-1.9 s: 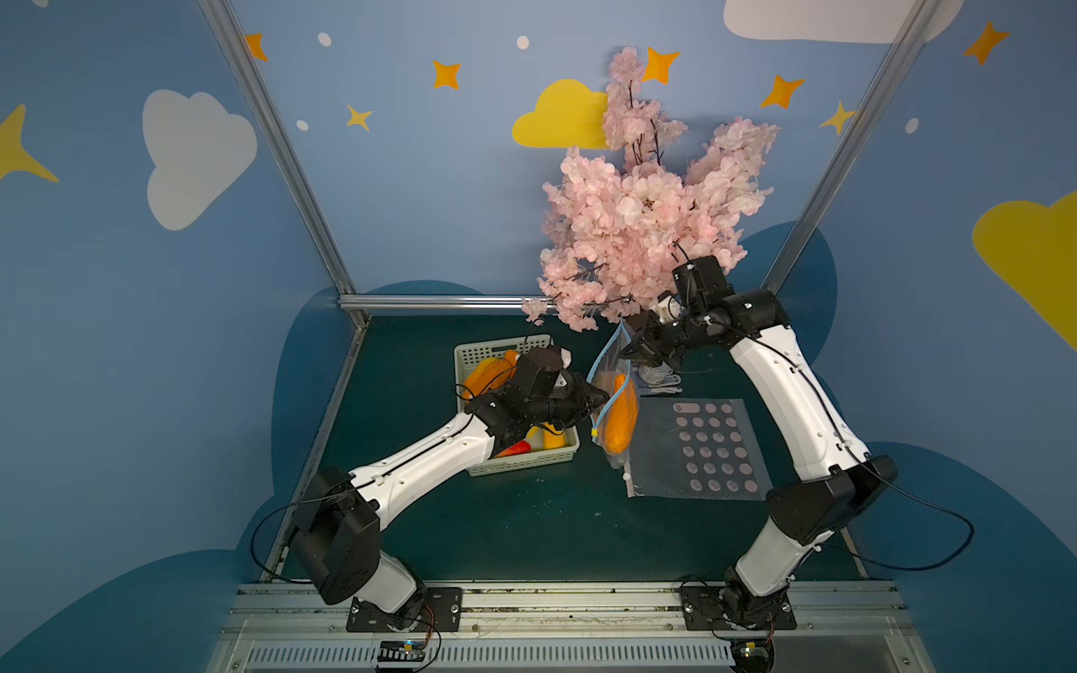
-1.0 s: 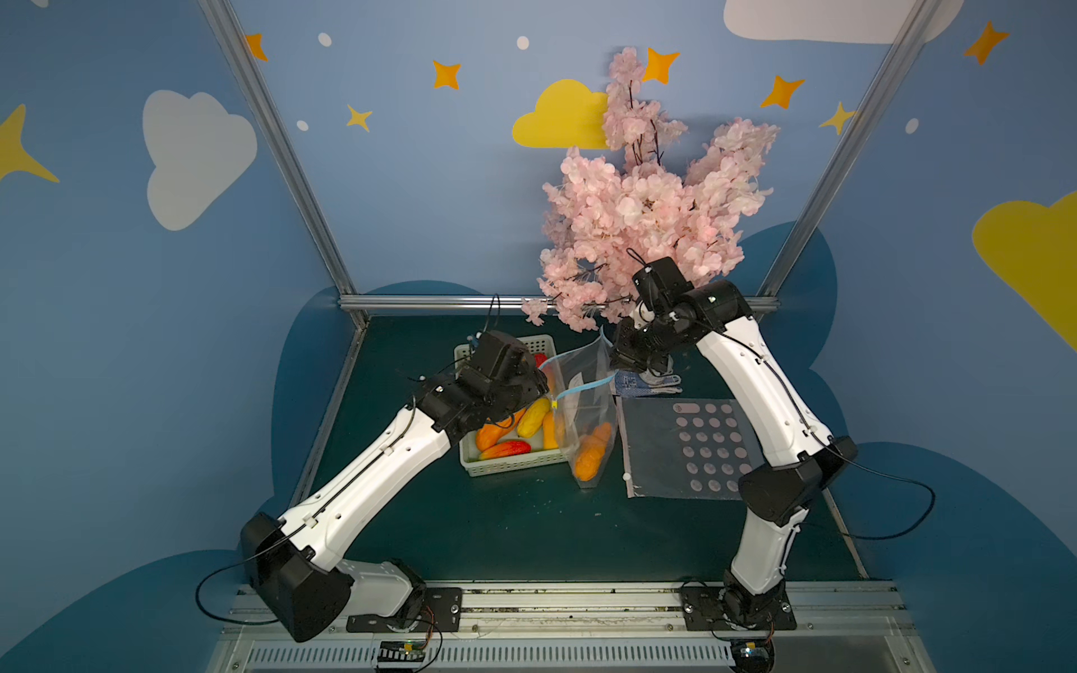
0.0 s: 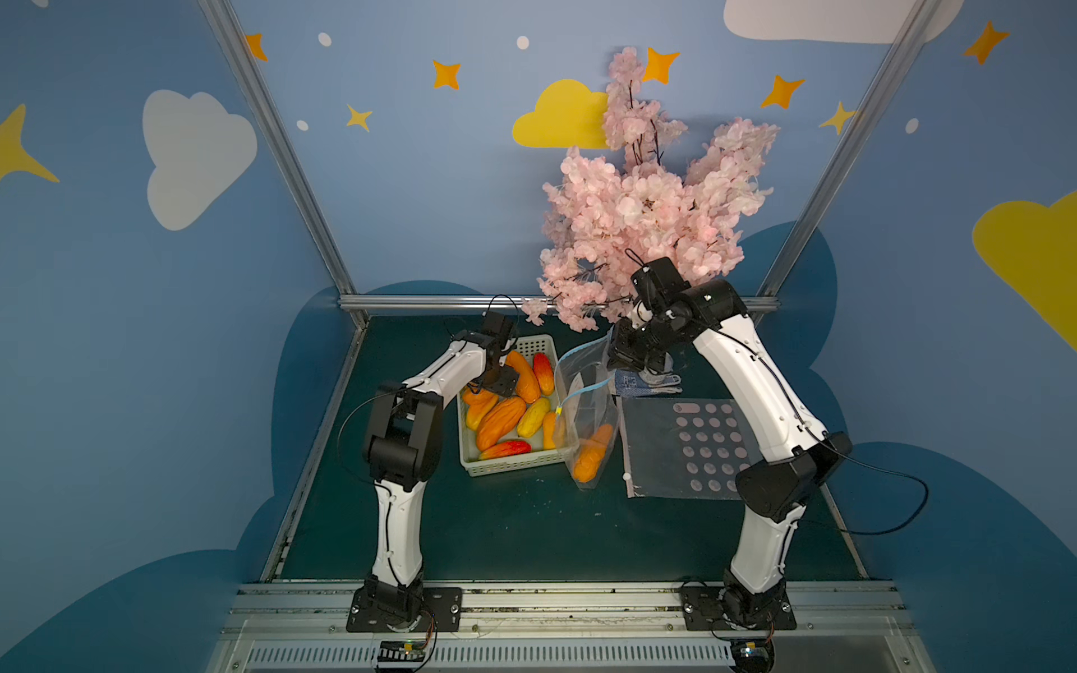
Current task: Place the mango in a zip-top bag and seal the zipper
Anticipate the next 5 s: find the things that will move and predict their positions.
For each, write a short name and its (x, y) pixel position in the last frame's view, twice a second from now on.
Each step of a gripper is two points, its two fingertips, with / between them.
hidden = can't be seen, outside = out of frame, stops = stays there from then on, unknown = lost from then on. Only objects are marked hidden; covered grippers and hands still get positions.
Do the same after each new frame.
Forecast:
orange mango 2: (498, 377) (503, 333) (571, 326) (585, 337) (595, 392) (603, 439) stops
orange mango 3: (500, 422) (500, 422) (500, 422) hidden hidden (500, 422) (500, 422) (506, 404) (513, 385) (520, 366) (566, 347)
robot's left gripper: (475, 378)/(506, 389) (491, 339)/(513, 341) (576, 325)/(594, 328) (585, 333)/(603, 336) (573, 348)/(610, 358) (480, 356)/(518, 345) (480, 406)/(517, 415) (495, 418)/(515, 427) (502, 419)/(524, 431) (505, 377)/(522, 380) (581, 319)/(597, 320)

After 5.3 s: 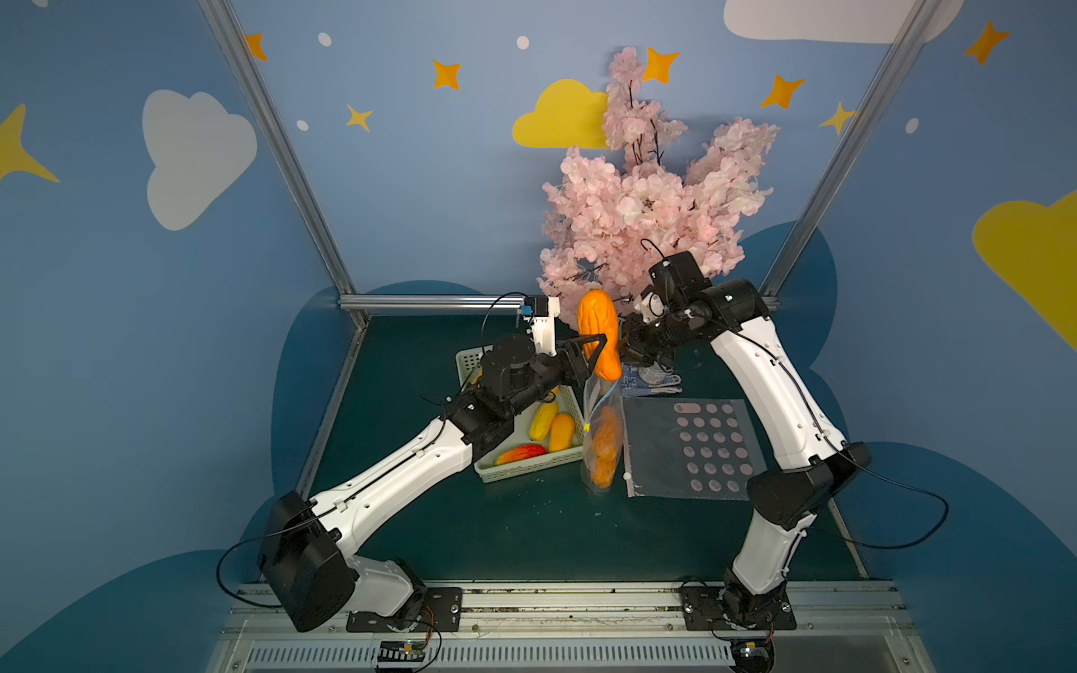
orange mango 1: (604, 459) (604, 459) (608, 458) (616, 451) (616, 451) (616, 451) (616, 451) (616, 445) stops
orange mango 2: (608, 436) (608, 436) (612, 432) (623, 426) (623, 426) (623, 426) (623, 426) (627, 419) stops
orange mango 3: (599, 335) (594, 355) (602, 427) stops
yellow mango: hidden hidden hidden (488, 412) (488, 412) (494, 415) (507, 411) (580, 373) (619, 352) (618, 358) (616, 405)
robot's left gripper: (587, 337)/(602, 338) (582, 355)/(599, 359) (578, 373)/(612, 383) (531, 352)/(567, 351) (488, 388)/(519, 388) (483, 405)/(511, 410) (499, 411)/(518, 412) (581, 329)/(598, 326) (620, 353)/(637, 353) (613, 346)/(632, 350) (596, 355)/(640, 369)
robot's right gripper: (615, 358)/(615, 358) (613, 358)/(614, 358) (615, 354)/(615, 355) (615, 354)/(616, 354) (614, 354)/(615, 354) (615, 354)/(616, 354) (615, 355)/(615, 355) (622, 355)/(623, 355) stops

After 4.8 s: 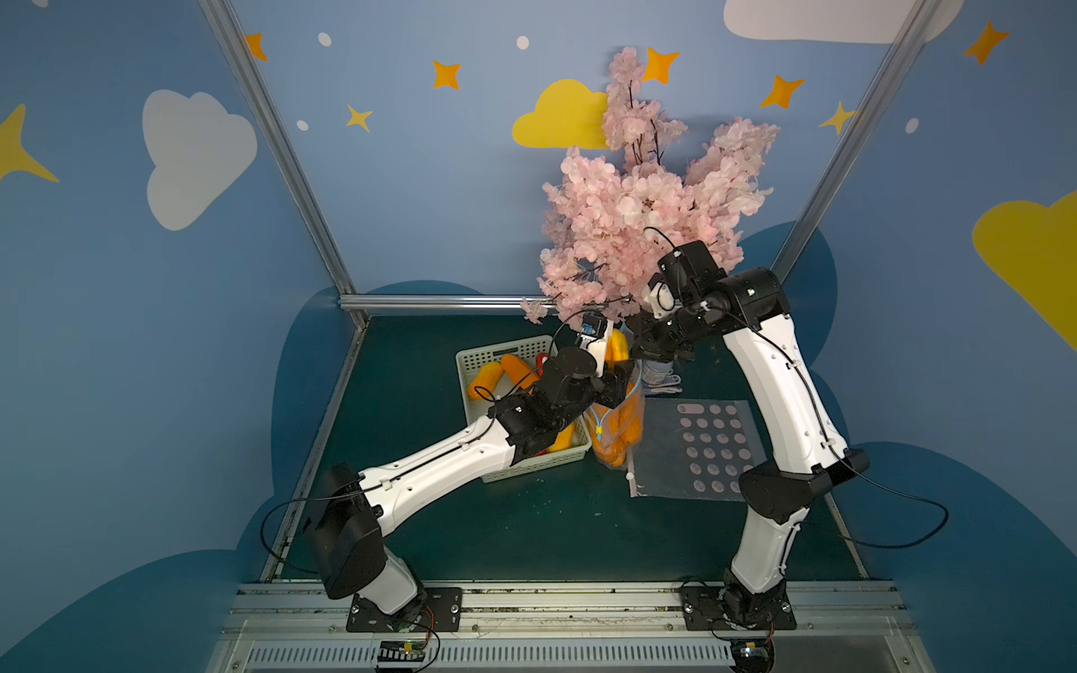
yellow mango: (616, 363) (620, 424) (627, 422) stops
orange mango 4: (523, 379) (523, 379) (523, 379) (523, 379) (523, 379) (559, 355) (608, 330) (610, 347) (611, 365) (615, 382) (619, 399)
robot's left gripper: (606, 355)/(632, 363) (562, 340)/(606, 342) (504, 390)/(533, 371) (510, 396)/(538, 372) (514, 393)/(529, 381) (549, 347)/(560, 342) (609, 338)/(620, 335) (615, 366)/(626, 366) (611, 371)/(625, 373) (596, 388)/(637, 398) (571, 419)/(607, 432)

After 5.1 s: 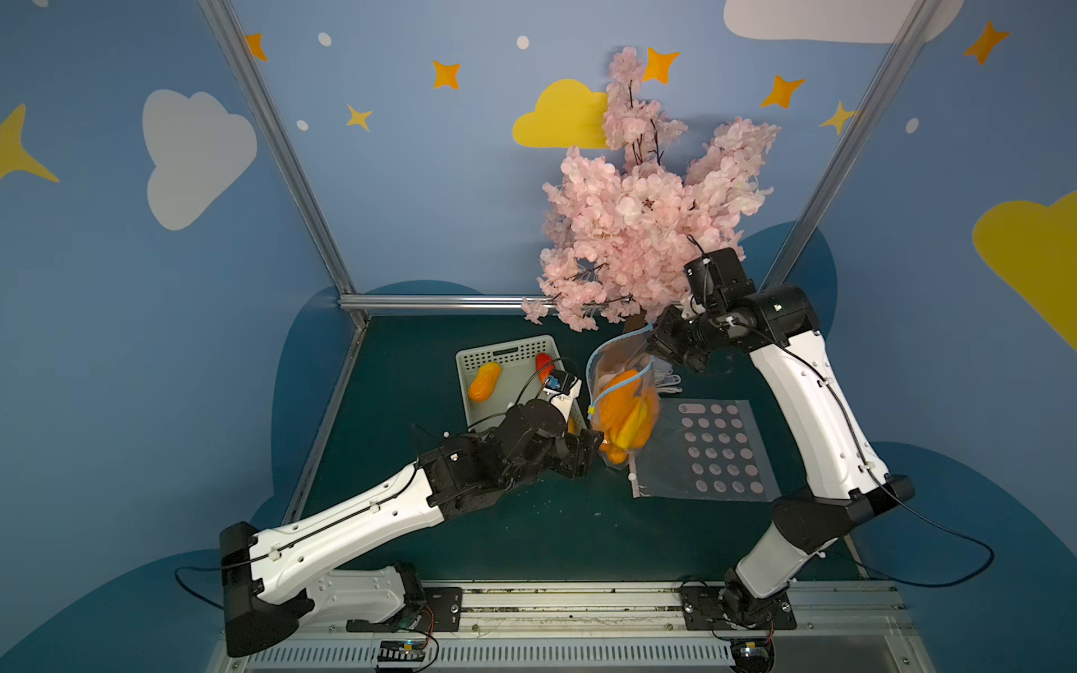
clear zip-top bag with blue zipper: (624, 395) (631, 400) (636, 405) (634, 412) (632, 419) (629, 427) (619, 439) (607, 447) (601, 448) stops
orange mango 1: (623, 437) (625, 441) (627, 445) (623, 451) (619, 457) (614, 464) (608, 476) (587, 490) (570, 488) stops
orange mango 2: (641, 416) (647, 420) (650, 426) (647, 434) (643, 442) (637, 453) (629, 468) (615, 491) (601, 496) stops
orange mango 3: (612, 421) (616, 425) (619, 430) (617, 434) (616, 438) (613, 444) (608, 456) (590, 467) (579, 469) stops
yellow mango: (633, 422) (637, 428) (639, 434) (637, 440) (636, 446) (633, 453) (629, 463) (601, 478) (586, 485) stops
orange mango 4: (619, 402) (625, 406) (629, 410) (628, 416) (627, 422) (625, 428) (624, 431) (613, 446) (604, 456) stops
robot's left gripper: (570, 425)/(602, 437) (582, 408)/(602, 415) (597, 406)/(603, 408) (600, 404)/(602, 406) (604, 409)/(606, 411) (592, 406)/(593, 408) (574, 403)/(575, 405) (549, 392)/(551, 394) (547, 396)/(549, 399) (551, 403)/(552, 406) (547, 403)/(553, 411)
robot's right gripper: (648, 349)/(649, 350) (661, 357)/(662, 357) (667, 358)/(667, 359) (661, 354)/(673, 364) (643, 387)/(663, 362) (611, 397)/(615, 361) (594, 408)/(592, 374) (570, 404)/(568, 368) (563, 402)/(562, 371) (563, 407)/(563, 387) (565, 409)/(565, 408)

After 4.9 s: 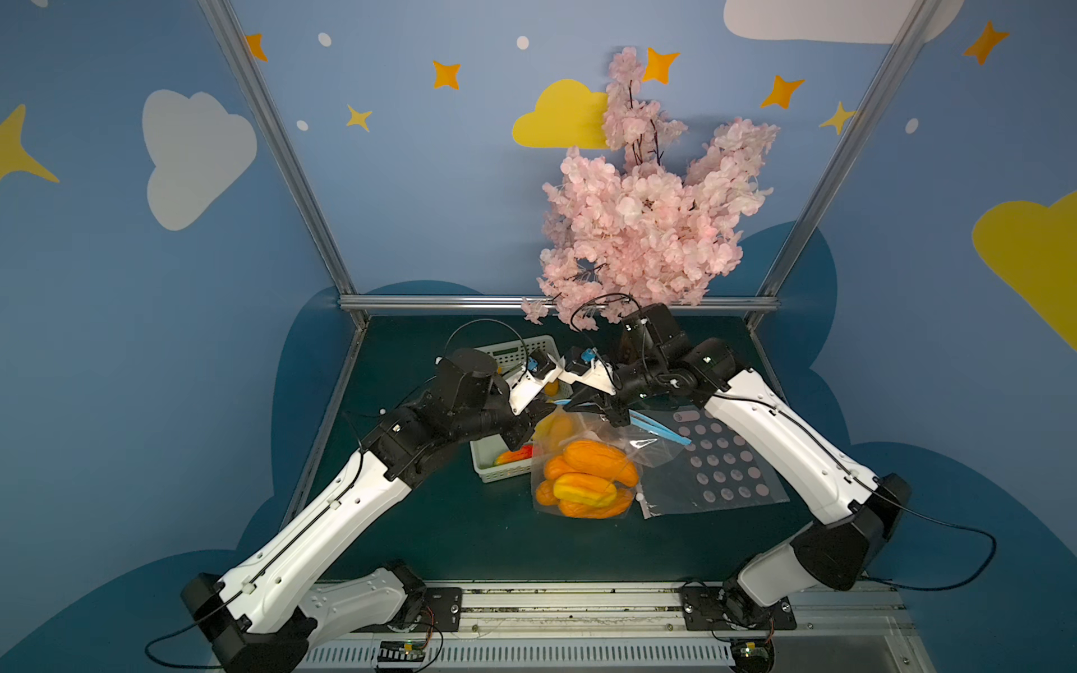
robot's left gripper: (549, 399)/(555, 408) (547, 410)/(548, 411) (548, 411)/(548, 412) (542, 414)/(542, 414) (539, 418)/(539, 419) (539, 419)/(540, 420) (539, 418)/(540, 418) (540, 417)/(541, 418) (541, 415)/(541, 415) (538, 408)/(539, 409) (535, 405)/(536, 405)
robot's right gripper: (565, 409)/(565, 408) (566, 411)/(566, 410) (567, 418)/(566, 403) (551, 408)/(549, 393) (546, 417)/(543, 400) (543, 427)/(540, 409) (541, 418)/(541, 414) (549, 419)/(548, 416) (569, 423)/(569, 420) (599, 430)/(600, 426) (630, 431)/(631, 428)

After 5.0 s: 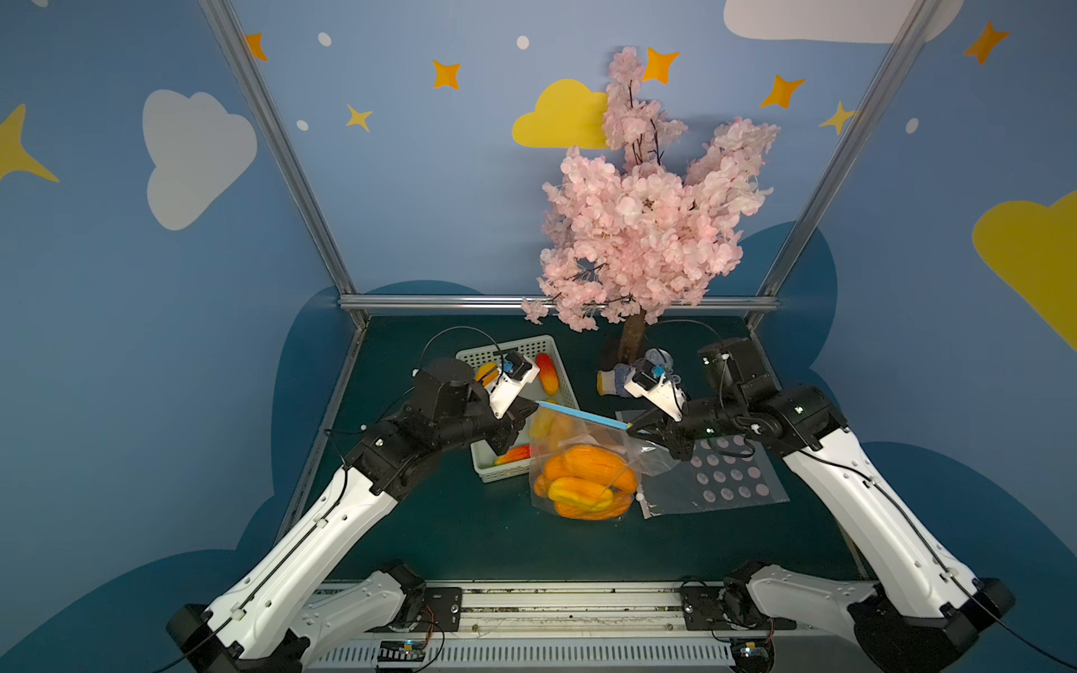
clear zip-top bag with blue zipper: (596, 459) (594, 459) (592, 459) (593, 459) (594, 457) (594, 458) (594, 461) (592, 455) (582, 427) (509, 380) (436, 333)
orange mango 1: (565, 486) (565, 486) (565, 486) (565, 486) (569, 487) (575, 489) (575, 489) (574, 482) (560, 454) (488, 412) (416, 370)
orange mango 2: (594, 501) (594, 501) (592, 501) (593, 501) (599, 499) (607, 495) (607, 497) (604, 494) (581, 473) (511, 425) (441, 377)
orange mango 3: (576, 473) (575, 473) (574, 473) (575, 473) (580, 473) (586, 474) (586, 474) (583, 468) (569, 438) (497, 393) (426, 348)
yellow mango: (581, 493) (579, 493) (578, 495) (578, 494) (585, 492) (593, 492) (591, 494) (584, 487) (559, 449) (491, 406) (423, 362)
orange mango 4: (599, 466) (599, 466) (597, 468) (598, 468) (601, 463) (605, 458) (604, 461) (600, 456) (587, 424) (513, 380) (438, 337)
robot's left gripper: (535, 405)/(536, 405) (533, 403)/(534, 403) (531, 401)/(531, 401) (529, 400)/(530, 400) (520, 365)/(549, 359) (561, 442)/(579, 406) (580, 431)/(587, 397) (574, 429)/(578, 408) (568, 356)/(568, 355) (469, 269)/(470, 269) (415, 274)/(415, 273)
robot's right gripper: (630, 431)/(631, 428) (650, 441)/(652, 439) (661, 446)/(662, 443) (664, 447)/(665, 445) (654, 410)/(655, 407) (640, 411)/(641, 408) (643, 419)/(644, 416) (637, 418)/(639, 415) (635, 385)/(655, 355) (607, 358)/(628, 333) (551, 401)/(559, 395)

